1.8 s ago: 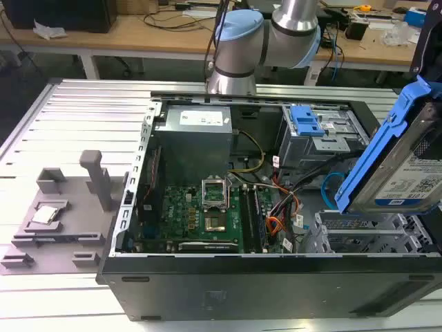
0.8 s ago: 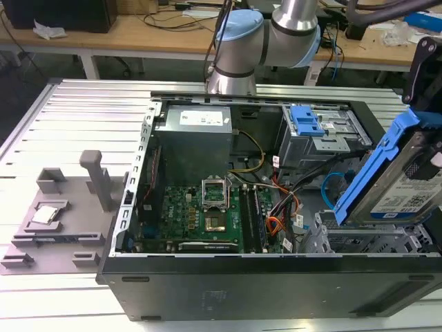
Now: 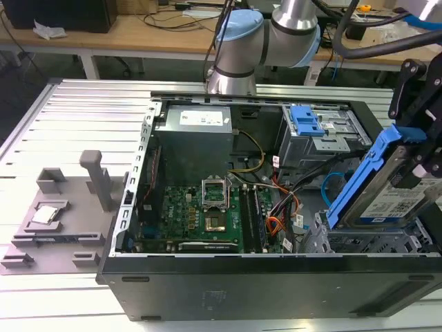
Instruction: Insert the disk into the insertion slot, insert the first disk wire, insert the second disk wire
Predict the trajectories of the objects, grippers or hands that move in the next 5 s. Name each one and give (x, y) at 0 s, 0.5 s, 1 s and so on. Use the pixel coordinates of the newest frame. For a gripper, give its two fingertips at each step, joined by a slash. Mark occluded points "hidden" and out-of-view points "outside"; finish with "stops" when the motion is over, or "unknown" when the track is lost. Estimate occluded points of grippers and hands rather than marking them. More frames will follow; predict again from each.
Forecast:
hard disk in blue caddy: (388, 181) (384, 186) (380, 191) (376, 196) (372, 201) (369, 204) (355, 227) (349, 239) stops
gripper: (394, 160)/(406, 177) (386, 162)/(397, 178) (381, 168)/(392, 184) (376, 174)/(386, 190) (370, 182)/(380, 198) (370, 183)/(379, 199) (369, 181)/(381, 200) (369, 181)/(381, 200) (374, 190)/(375, 191) stops

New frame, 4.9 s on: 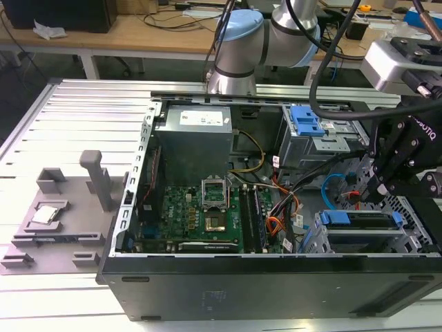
gripper: (374, 190)/(374, 191) (374, 191)/(374, 191) (380, 190)/(380, 190) (381, 183)/(381, 184) (379, 185)/(380, 185) (379, 185)/(380, 185) (374, 179)/(383, 194) (370, 182)/(378, 196) (368, 185)/(376, 199) (368, 185)/(376, 199) (371, 190)/(373, 194)

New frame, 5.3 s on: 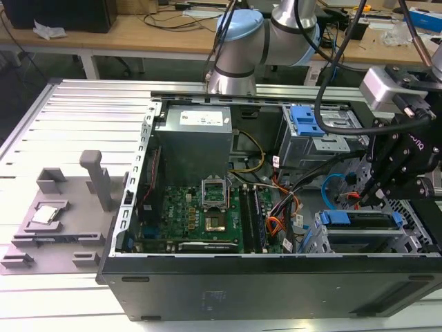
gripper: (371, 190)/(373, 194) (380, 191)/(383, 195) (381, 196)/(383, 201) (379, 198)/(382, 203) (379, 199)/(381, 204) (378, 200)/(381, 205) (379, 201)/(381, 205) (380, 201)/(383, 205) (378, 202)/(381, 207) (377, 201)/(382, 209) (382, 195)/(387, 204)

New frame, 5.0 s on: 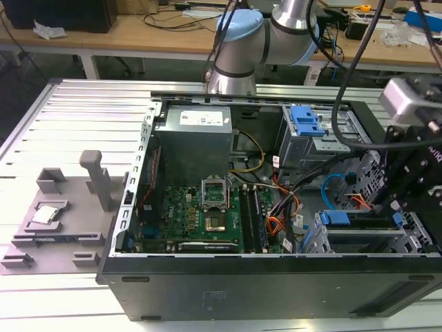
gripper: (382, 195)/(387, 204) (388, 187)/(393, 195) (397, 183)/(398, 183) (399, 181)/(399, 181) (399, 181)/(399, 181) (398, 179)/(400, 183) (394, 174)/(402, 186) (380, 167)/(386, 178) (366, 166)/(372, 177) (357, 164)/(362, 175) (353, 165)/(359, 176)

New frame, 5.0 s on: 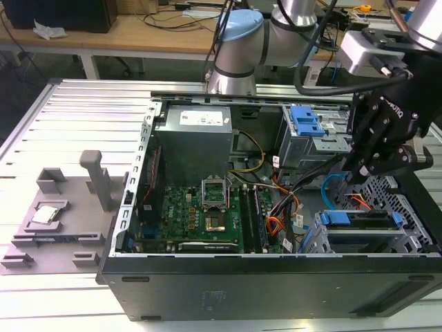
blue SATA cable: (333, 185) (333, 185) (333, 186) (333, 186) (334, 188) (336, 191) (337, 193) (339, 194) (341, 196) stops
gripper: (353, 165)/(359, 176) (351, 167)/(358, 178) (350, 169)/(357, 180) (350, 171)/(358, 181) (353, 175)/(355, 178) (354, 177)/(356, 180) (360, 189)/(362, 193) (358, 196)/(360, 199) (362, 198)/(365, 202) (366, 200)/(368, 203) (367, 200)/(369, 204)

